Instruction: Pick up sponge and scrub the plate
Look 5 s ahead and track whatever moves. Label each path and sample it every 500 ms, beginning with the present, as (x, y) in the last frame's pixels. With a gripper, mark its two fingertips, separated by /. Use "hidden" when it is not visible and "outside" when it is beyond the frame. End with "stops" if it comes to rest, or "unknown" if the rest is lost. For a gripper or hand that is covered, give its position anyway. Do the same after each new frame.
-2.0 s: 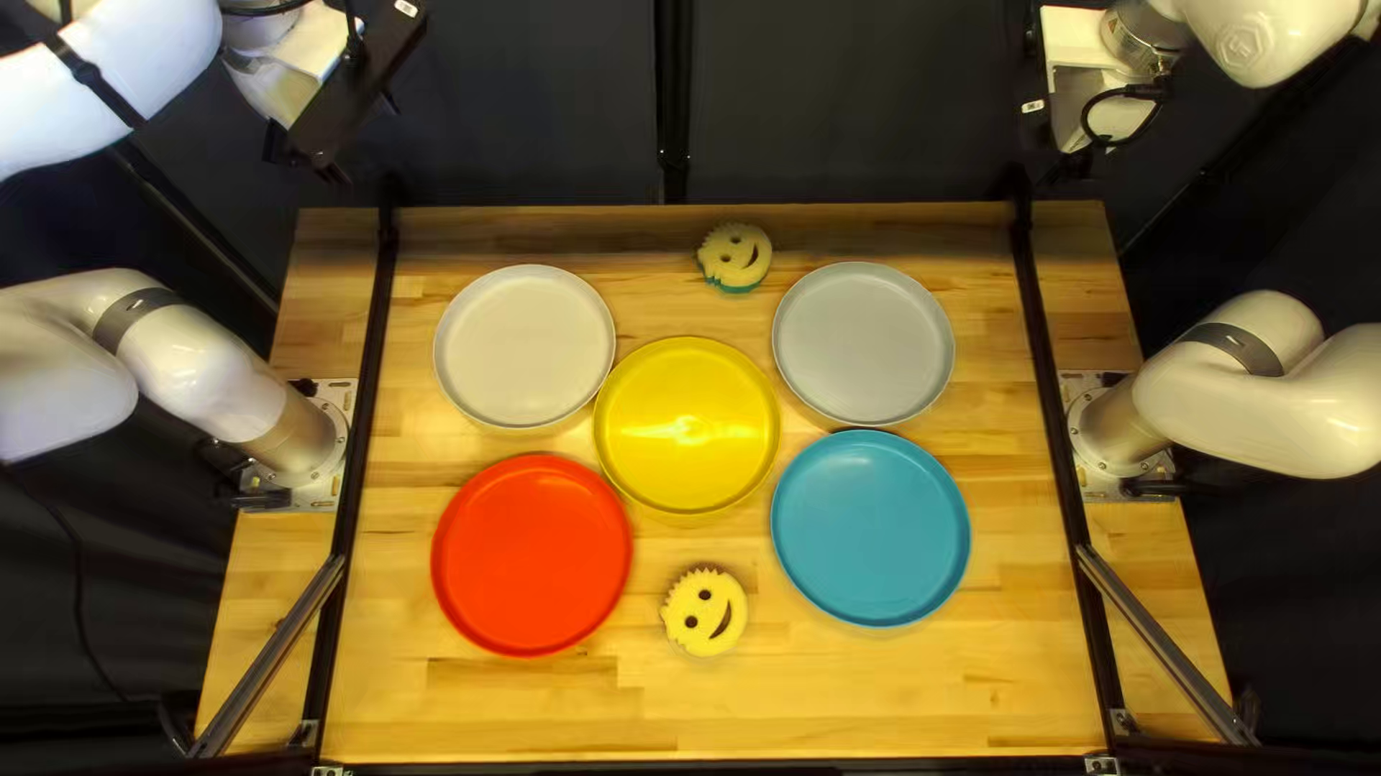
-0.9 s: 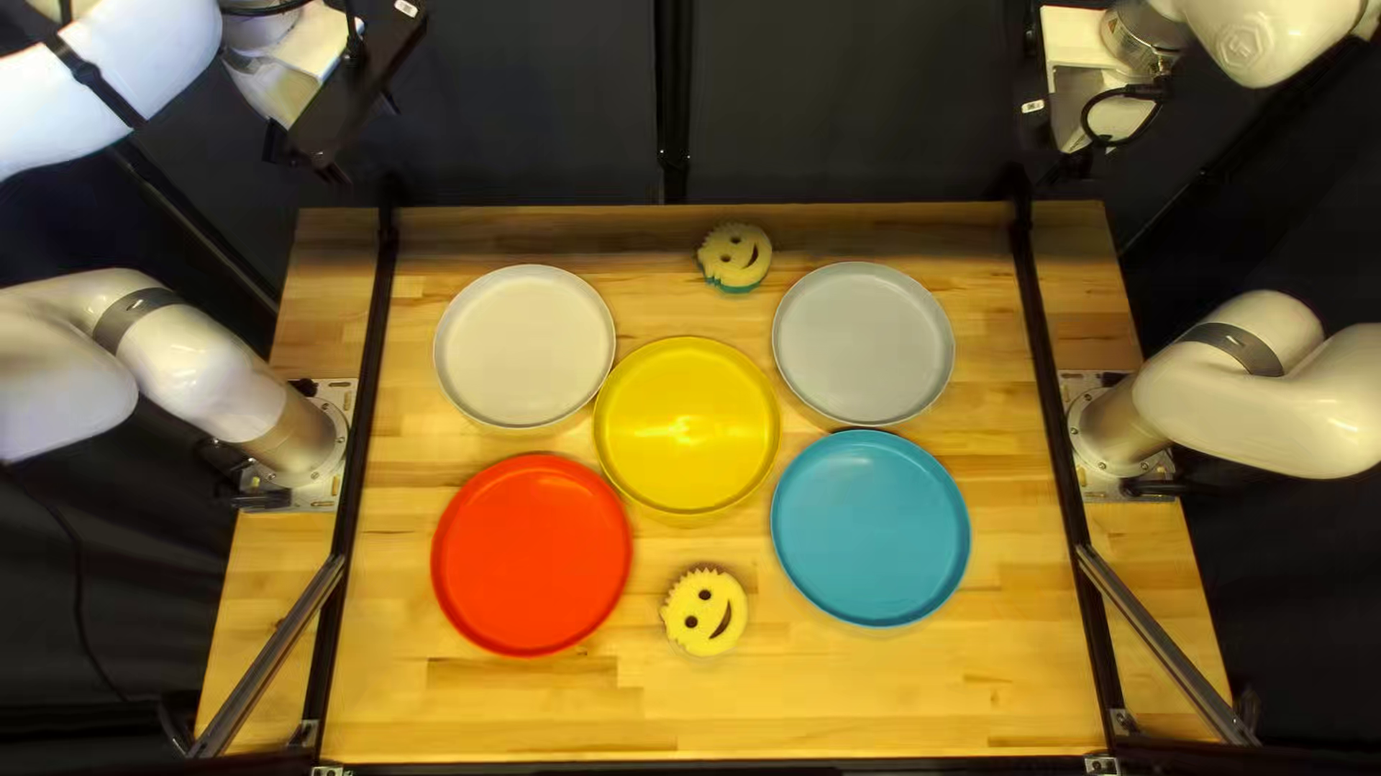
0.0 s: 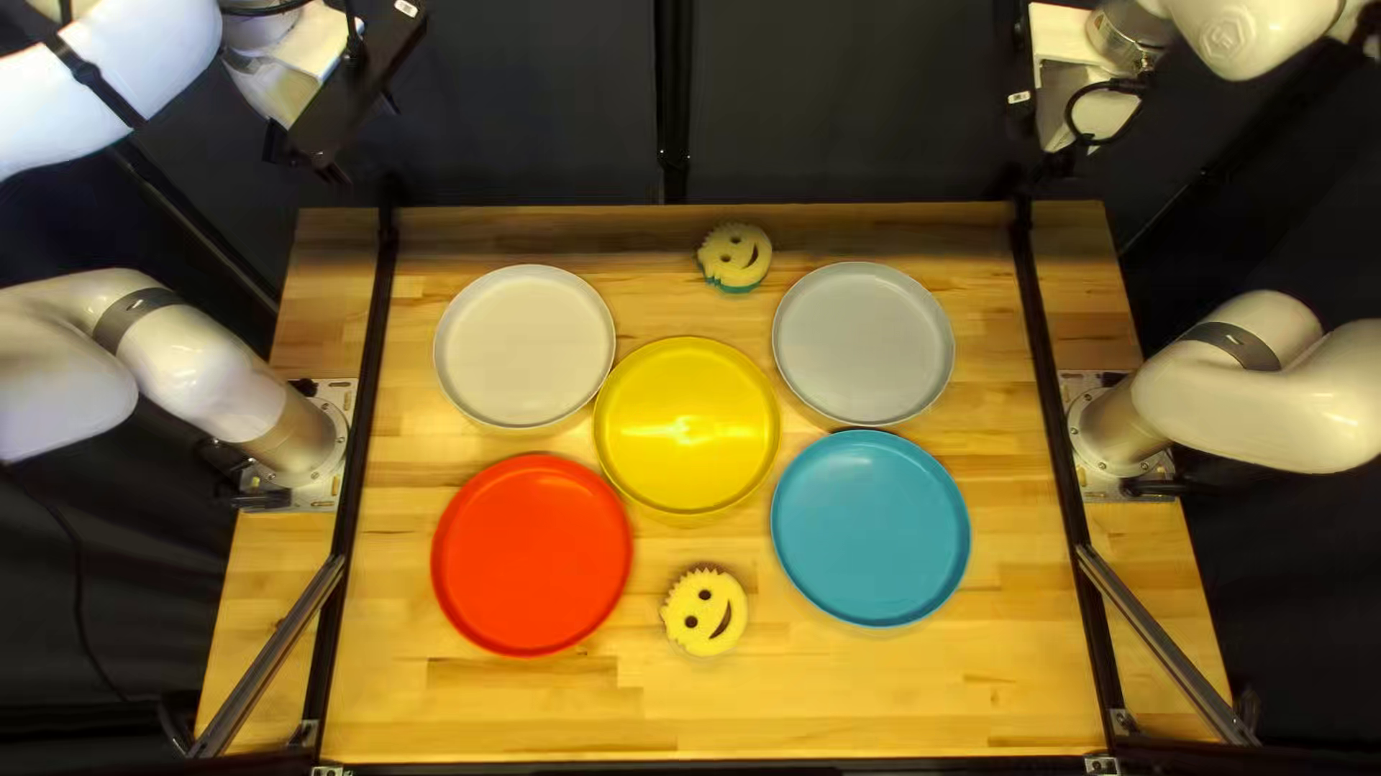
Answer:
robot's right gripper: (1036, 187)/(1031, 122) (946, 198)/(948, 141) (887, 217)/(892, 162) (877, 217)/(883, 163) (815, 215)/(824, 163) (808, 213)/(816, 161) (772, 217)/(774, 165) (750, 226)/(743, 175) (747, 230)/(738, 183) (740, 233)/(733, 199) (736, 224)/(736, 224)

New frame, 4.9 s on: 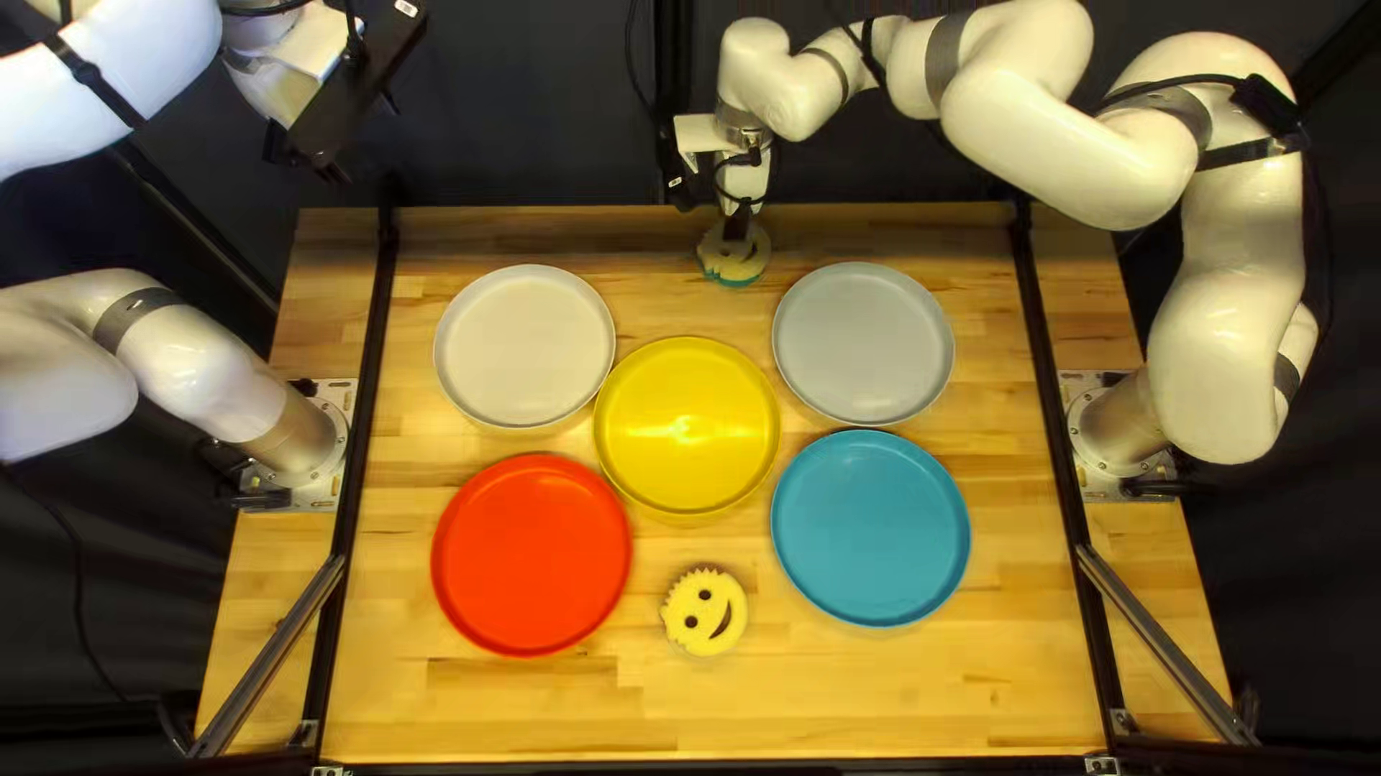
yellow and teal smiley sponge: (734, 252) (752, 243) (793, 248) (798, 247) (798, 251) (809, 283) (819, 308) (829, 334) (833, 320) (832, 327) (839, 343)
robot's right gripper: (736, 222)/(736, 222) (751, 216)/(751, 216) (803, 217)/(803, 217) (806, 220)/(806, 220) (805, 218)/(805, 218) (818, 259)/(818, 259) (830, 300)/(830, 300) (837, 324)/(837, 324) (834, 289)/(834, 289) (835, 291)/(835, 291) (840, 327)/(840, 327)

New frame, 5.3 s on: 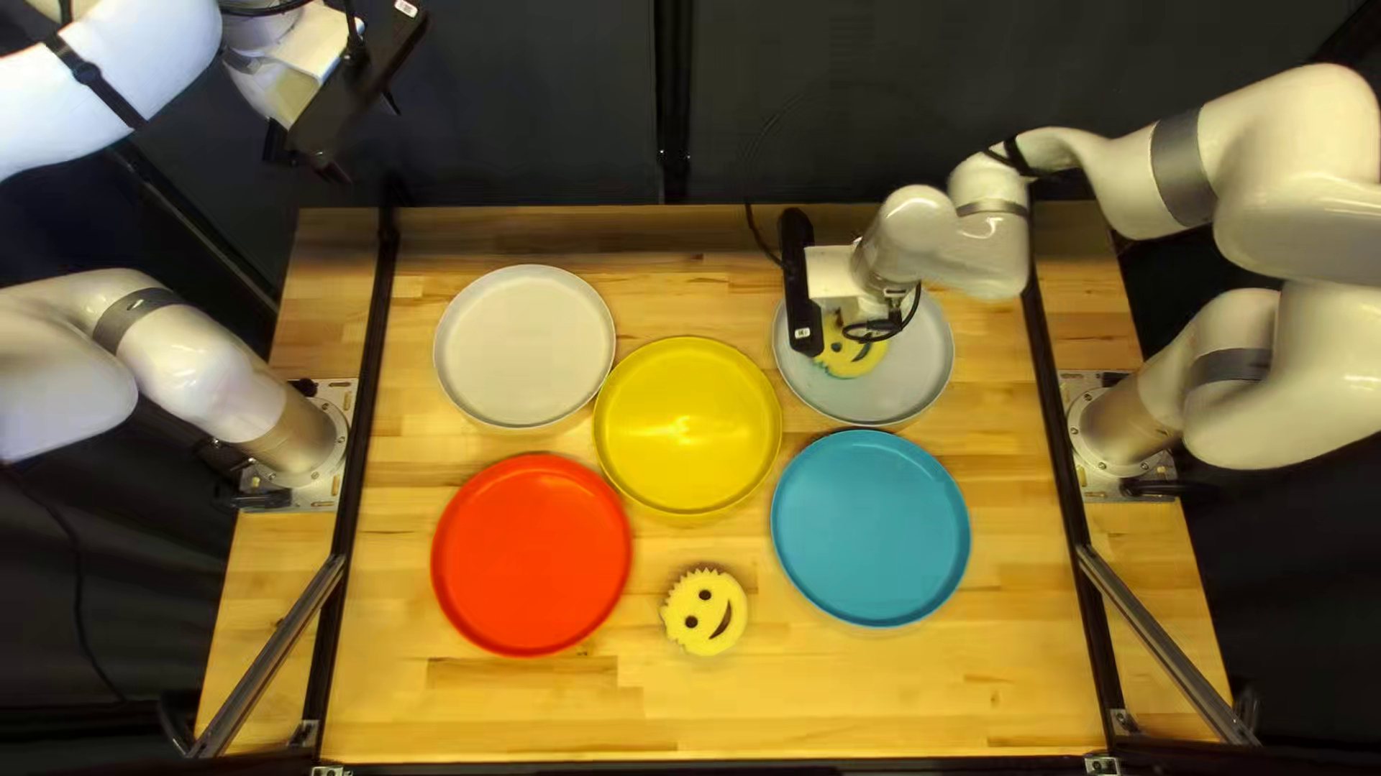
yellow and teal smiley sponge: (848, 345) (857, 309) (872, 326) (883, 328) (887, 311) (890, 314) (900, 346) (879, 348) (866, 317) (869, 341) (870, 358)
robot's right gripper: (851, 317)/(851, 317) (858, 279)/(858, 279) (870, 292)/(870, 292) (895, 313)/(895, 313) (885, 278)/(885, 278) (892, 283)/(892, 283) (904, 322)/(904, 322) (878, 321)/(878, 321) (864, 279)/(864, 279) (867, 299)/(867, 299) (873, 339)/(873, 339)

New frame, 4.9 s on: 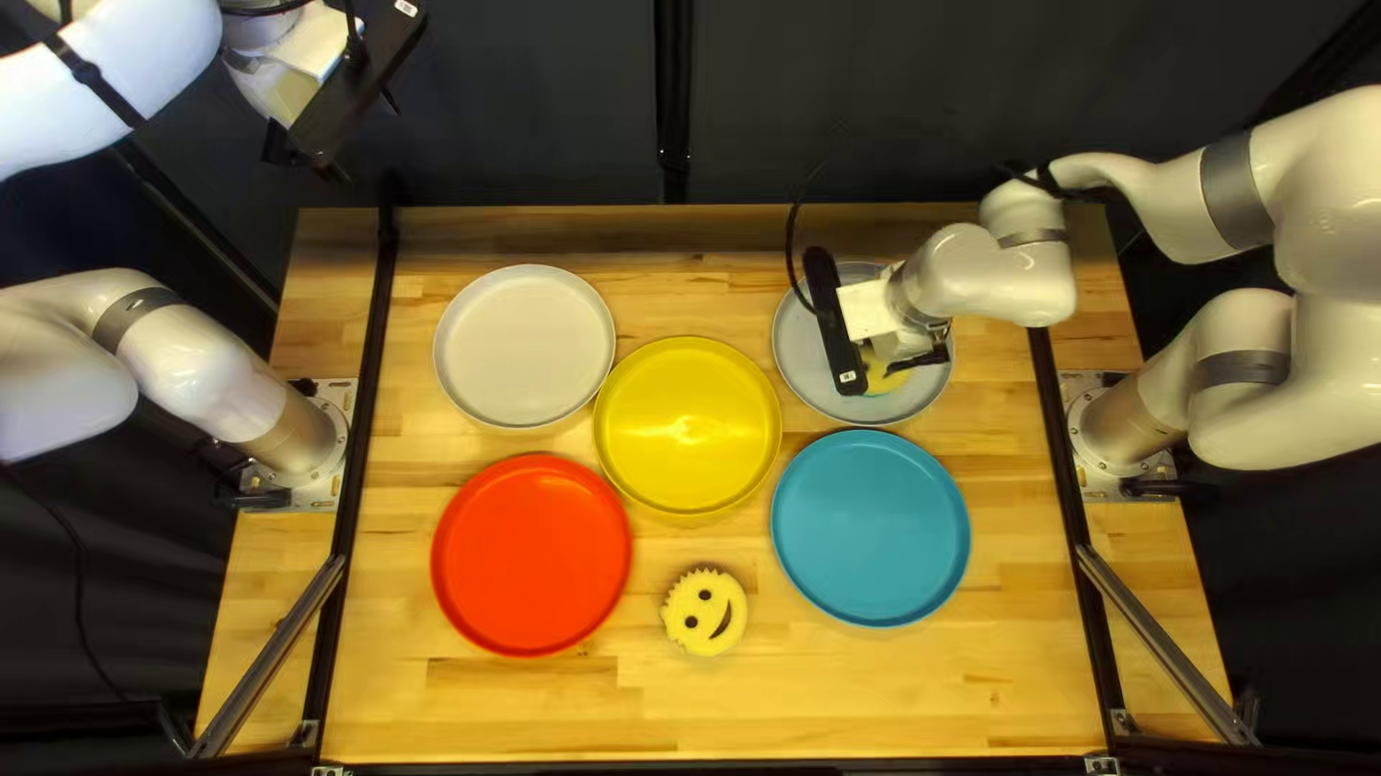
yellow and teal smiley sponge: (872, 362) (859, 338) (846, 315) (841, 315) (837, 315) (833, 318) (836, 334) (841, 343) (848, 348) (853, 355) (856, 386)
robot's right gripper: (873, 334)/(873, 334) (858, 322)/(858, 322) (845, 285)/(845, 285) (841, 315)/(841, 315) (837, 320)/(837, 320) (836, 282)/(836, 282) (838, 296)/(838, 296) (843, 329)/(843, 329) (854, 323)/(854, 323) (854, 323)/(854, 323) (854, 352)/(854, 352)

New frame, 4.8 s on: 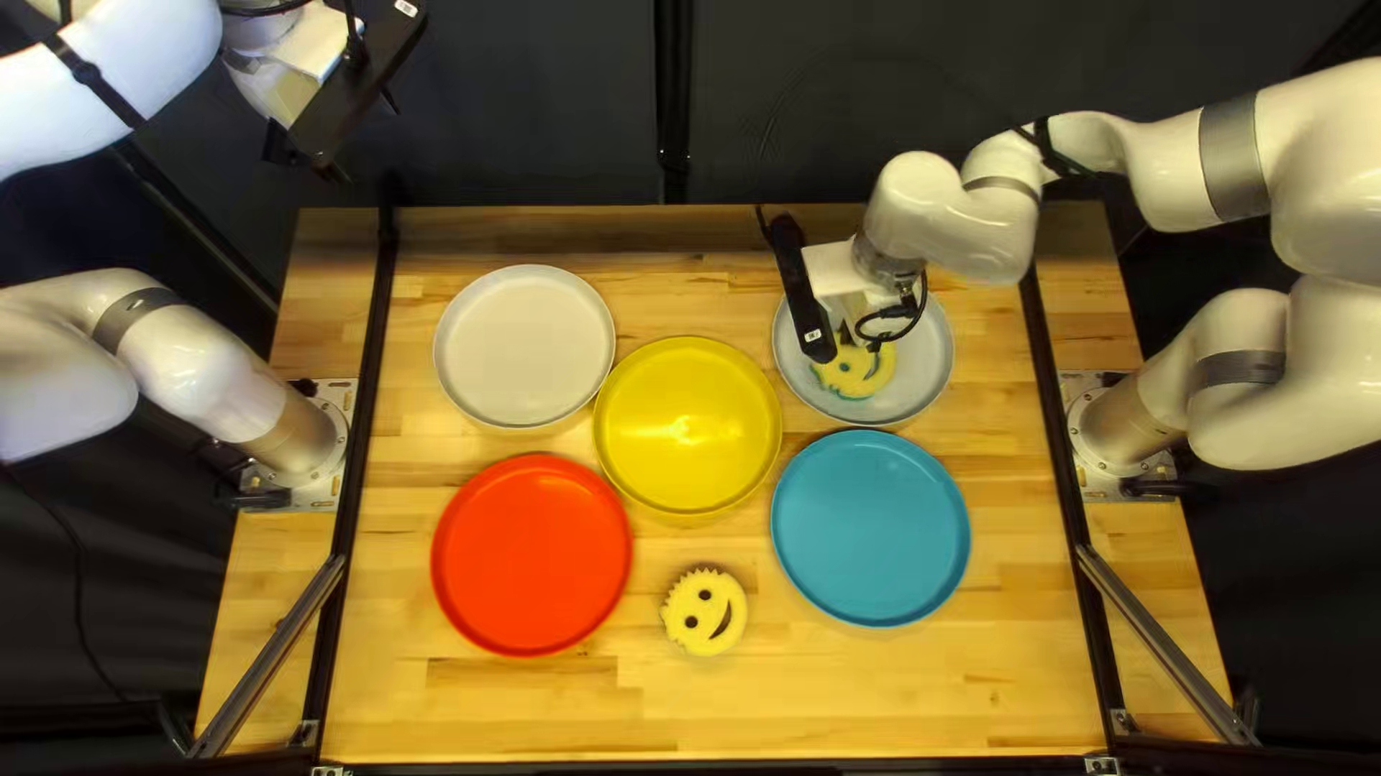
yellow and teal smiley sponge: (855, 362) (858, 421) (865, 455) (859, 465) (874, 494) (912, 518) (896, 493) (898, 492) (922, 523) (907, 523) (879, 504)
robot's right gripper: (855, 334)/(855, 334) (854, 397)/(854, 397) (859, 426)/(859, 426) (852, 434)/(852, 434) (870, 464)/(870, 464) (904, 488)/(904, 488) (887, 467)/(887, 467) (876, 455)/(876, 455) (907, 496)/(907, 496) (888, 495)/(888, 495) (849, 459)/(849, 459)

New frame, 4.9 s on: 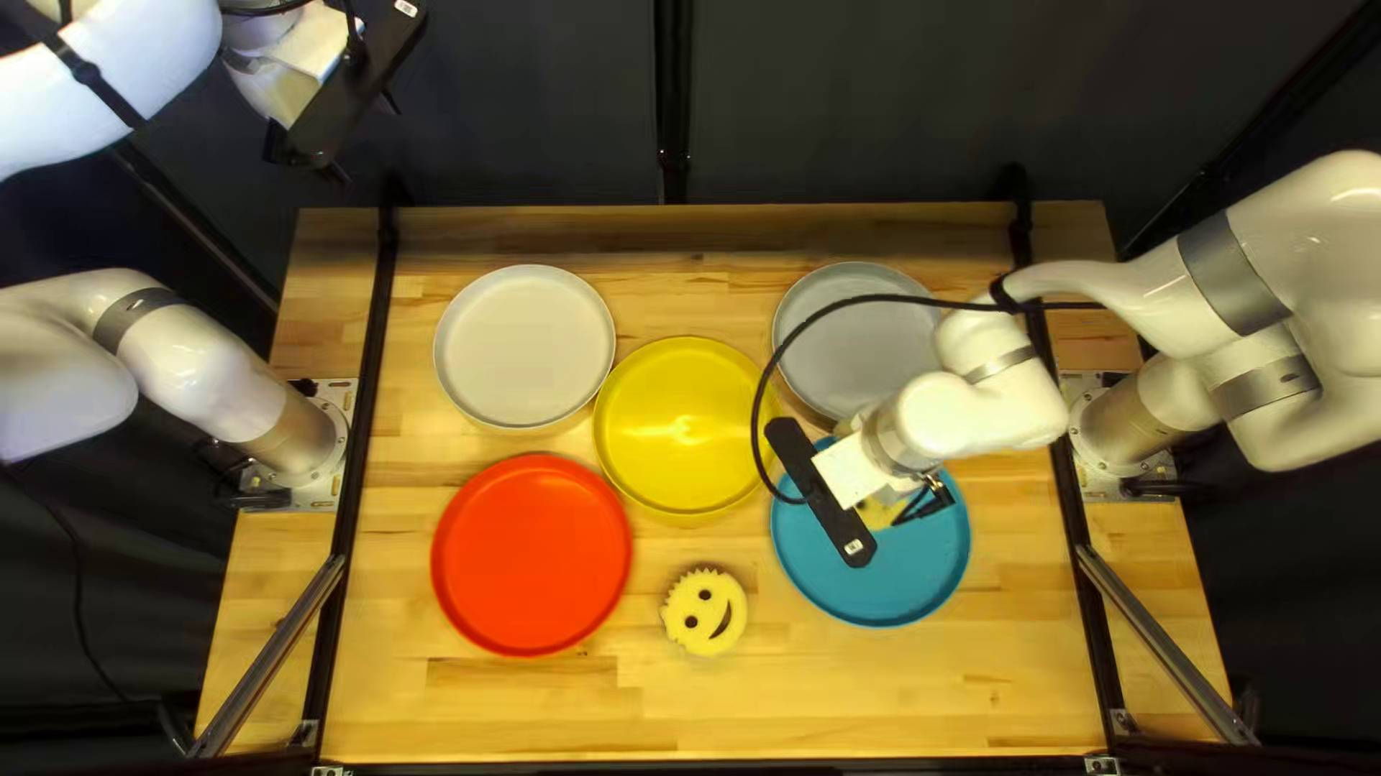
yellow and teal smiley sponge: (878, 496) (880, 530) (882, 565) (867, 549) (846, 517) (842, 524) (841, 541) (841, 540) (840, 539) (844, 515) (852, 494)
robot's right gripper: (859, 466)/(859, 466) (848, 486)/(848, 486) (865, 535)/(865, 535) (841, 504)/(841, 504) (831, 469)/(831, 469) (833, 511)/(833, 511) (830, 502)/(830, 502) (825, 461)/(825, 461) (834, 491)/(834, 491) (844, 511)/(844, 511) (841, 452)/(841, 452)

